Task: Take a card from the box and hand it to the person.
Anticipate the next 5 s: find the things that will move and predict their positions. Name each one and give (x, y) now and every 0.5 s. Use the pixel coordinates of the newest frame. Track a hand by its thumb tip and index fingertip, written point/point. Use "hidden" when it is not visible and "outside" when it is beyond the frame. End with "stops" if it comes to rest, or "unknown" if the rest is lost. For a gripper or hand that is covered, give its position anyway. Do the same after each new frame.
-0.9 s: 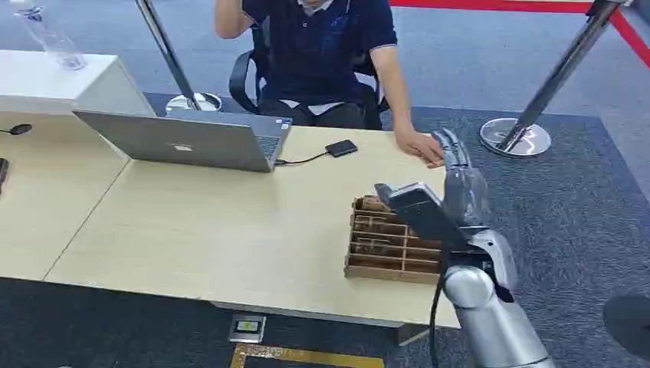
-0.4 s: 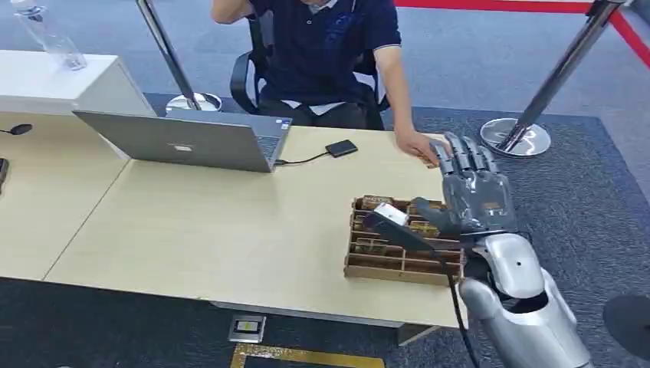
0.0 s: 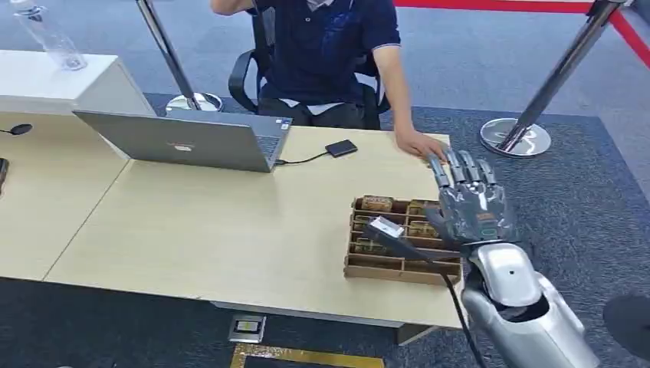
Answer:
small brown patterned card: (424, 229) (424, 229) (424, 229) (424, 229) (424, 229) (424, 229) (424, 229) hidden hidden (435, 213) (409, 155)
robot hand: (426, 209)/(431, 157) (429, 220)/(431, 190) (433, 232)/(434, 211) (422, 233)/(425, 214) (421, 222)/(422, 200) (425, 222)/(428, 202) (422, 230)/(425, 211) (426, 235)/(428, 218) (432, 238)/(434, 224) (431, 216)/(432, 205) (401, 158)/(402, 146)
human hand on the left: outside outside outside outside outside outside (264, 67)/(261, 73) (286, 82)/(283, 89) (313, 100)/(311, 108) (325, 105)/(322, 113) (320, 106)/(317, 114)
human hand on the right: (418, 155)/(434, 163) (418, 155)/(436, 163) (418, 155)/(438, 163) (418, 155)/(438, 163) (418, 155)/(438, 163) (418, 155)/(437, 163) (417, 159)/(439, 162) (419, 157)/(440, 154) (422, 153)/(440, 145) (415, 156)/(439, 154) (400, 146)/(418, 146)

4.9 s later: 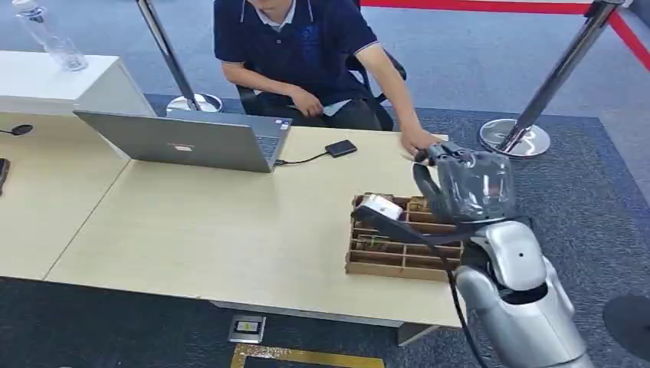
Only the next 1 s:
small brown patterned card: (428, 165) (335, 114) (329, 125)
robot hand: (417, 168)/(418, 157) (334, 118)/(335, 105) (329, 130)/(331, 118)
human hand on the right: (414, 156)/(435, 153) (340, 110)/(351, 117) (318, 125)/(326, 128)

